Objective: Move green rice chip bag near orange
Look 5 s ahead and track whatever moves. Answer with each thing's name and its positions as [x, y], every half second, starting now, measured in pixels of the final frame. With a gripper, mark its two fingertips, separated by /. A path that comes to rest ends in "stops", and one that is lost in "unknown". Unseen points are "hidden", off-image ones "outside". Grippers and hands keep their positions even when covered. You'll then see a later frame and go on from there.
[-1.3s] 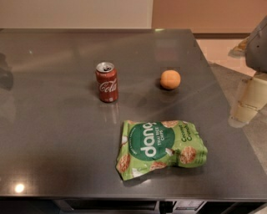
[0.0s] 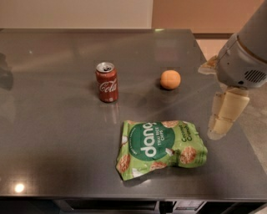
green rice chip bag: [159, 147] [159, 147] [159, 147] [159, 147] [165, 143] [171, 135] [174, 122] [176, 109] [176, 104] [176, 102] [174, 101]
robot gripper: [214, 137]/[199, 71] [200, 156]/[182, 90] [193, 173]/[173, 107] [187, 169]/[172, 118] [188, 159]/[178, 119] [191, 144]/[184, 112] [193, 130]/[185, 99] [195, 116]/[186, 87] [195, 109]/[186, 82] [197, 108]/[184, 79] [201, 112]/[181, 73]

